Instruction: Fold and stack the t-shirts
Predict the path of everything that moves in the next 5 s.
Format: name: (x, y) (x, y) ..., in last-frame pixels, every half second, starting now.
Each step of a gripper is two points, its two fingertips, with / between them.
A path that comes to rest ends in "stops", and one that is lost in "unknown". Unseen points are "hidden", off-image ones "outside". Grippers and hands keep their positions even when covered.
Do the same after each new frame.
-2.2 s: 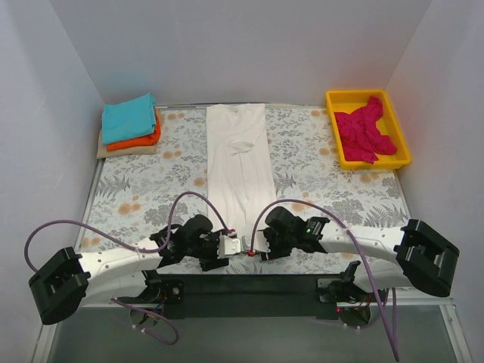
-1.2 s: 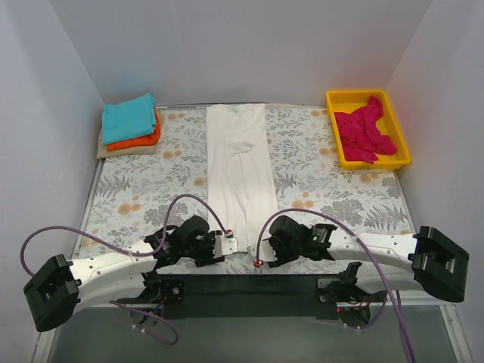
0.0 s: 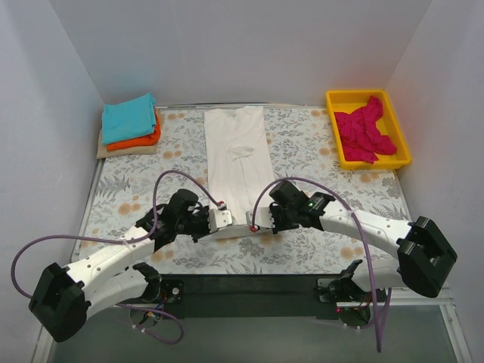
white t-shirt with black print: (240, 172) (241, 163) (241, 159) stops
robot's left gripper: (217, 227)/(217, 230) (216, 183)/(217, 186) (214, 166)/(215, 168) (209, 152)/(214, 160) (218, 161)/(220, 163) (219, 165)/(221, 166) (217, 160)/(220, 160) (216, 159)/(219, 159) (216, 159)/(219, 159) (207, 153)/(211, 153) (209, 175)/(216, 188)
robot's right gripper: (281, 221)/(280, 219) (272, 182)/(272, 180) (267, 168)/(267, 166) (268, 149)/(268, 140) (269, 162)/(269, 161) (264, 166)/(265, 165) (263, 163)/(264, 162) (264, 161)/(264, 161) (262, 174)/(263, 173) (263, 165)/(265, 164) (273, 192)/(275, 179)

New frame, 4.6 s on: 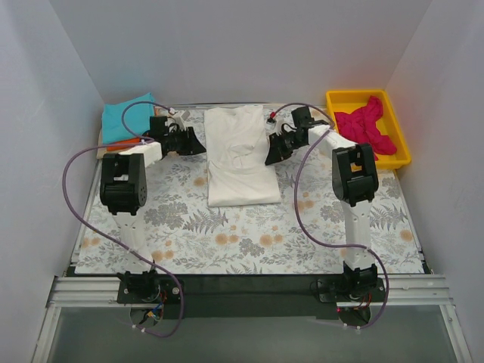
white t-shirt with black print: (240, 157) (240, 157) (240, 157) (240, 160) (236, 174) (233, 186) (231, 181) (230, 177) (230, 177) (230, 176) (229, 170)
robot's left gripper: (202, 150)/(207, 150) (209, 189)/(215, 203) (214, 191)/(216, 206) (216, 200)/(216, 203) (209, 218)/(209, 221) (203, 205)/(203, 208) (198, 155)/(199, 157) (198, 151)/(204, 155) (199, 136)/(203, 136) (209, 162)/(211, 161) (207, 150)/(212, 147)
robot's right gripper: (264, 164)/(267, 162) (275, 204)/(276, 190) (276, 201)/(275, 189) (275, 201)/(274, 199) (274, 215)/(274, 213) (265, 188)/(265, 186) (258, 151)/(258, 149) (256, 156)/(258, 146) (254, 127)/(257, 122) (248, 162)/(250, 161) (250, 148)/(257, 144)

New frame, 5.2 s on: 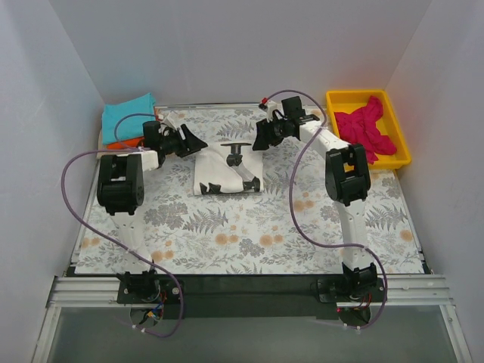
white t-shirt with black print: (229, 169) (232, 169) (235, 169) (238, 169) stops
robot's left gripper: (200, 148)/(206, 144) (196, 161)/(200, 157) (198, 165)/(201, 163) (209, 152)/(211, 150) (210, 152)/(212, 149) (156, 128)/(164, 123) (150, 168)/(163, 160) (153, 179)/(165, 170) (157, 185)/(168, 176) (189, 199)/(201, 190) (205, 187)/(218, 180)
robot's right gripper: (252, 148)/(260, 144) (247, 184)/(253, 179) (268, 184)/(273, 178) (222, 181)/(226, 175) (224, 195)/(227, 189) (208, 175)/(215, 166) (206, 180)/(213, 173) (203, 169)/(213, 161) (205, 168)/(209, 164) (207, 165)/(208, 164) (207, 159)/(208, 159)

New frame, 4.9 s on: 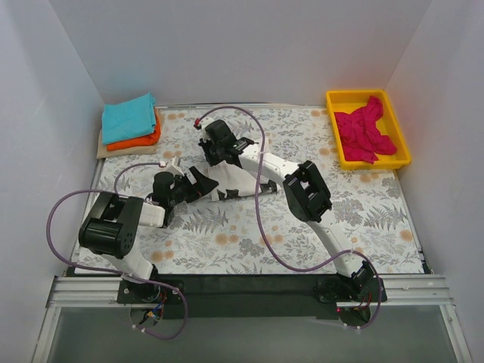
white t-shirt with black print: (242, 168) (242, 168) (242, 166) (237, 162) (213, 150) (189, 137) (176, 122) (165, 100) (156, 93) (141, 100) (126, 107)
robot's left gripper: (204, 188)/(217, 182) (214, 175)/(222, 169) (219, 170)/(225, 163) (219, 167)/(221, 165) (192, 145)/(196, 144) (163, 123)/(166, 123) (154, 104)/(158, 105) (148, 82)/(152, 83) (145, 74)/(148, 75) (128, 75)/(131, 76) (100, 90)/(104, 90)
robot's right gripper: (207, 159)/(208, 159) (208, 159)/(209, 158) (210, 155)/(211, 155) (209, 151)/(225, 145) (262, 117)/(284, 113) (274, 132)/(295, 127) (274, 132)/(295, 127) (274, 134)/(295, 130) stops

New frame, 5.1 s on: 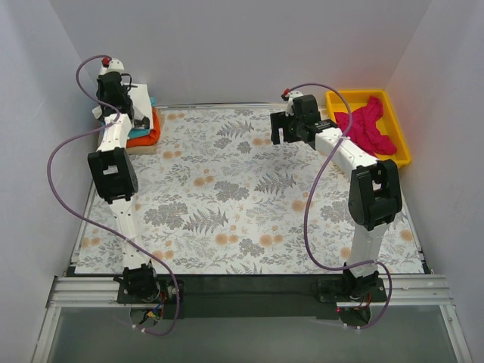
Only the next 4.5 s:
white t-shirt with black print: (123, 108) (122, 110) (120, 113) (117, 116) (116, 117) (116, 117) (119, 117) (121, 117) stops
robot's left gripper: (97, 94)/(101, 94) (104, 111)/(110, 112) (102, 95)/(120, 93) (123, 93)/(141, 92) (131, 109)/(141, 109) (140, 110)/(142, 110) (137, 110)/(149, 110) (132, 96)/(151, 96) (133, 116)/(158, 113) (148, 170)/(172, 167)
robot's right gripper: (273, 138)/(292, 134) (271, 140)/(291, 136) (271, 142)/(291, 137) (271, 142)/(291, 137) (271, 142)/(291, 137) (271, 142)/(291, 137) (271, 142)/(290, 137) (270, 146)/(292, 139) (316, 150)/(338, 145) (329, 185)/(354, 175)

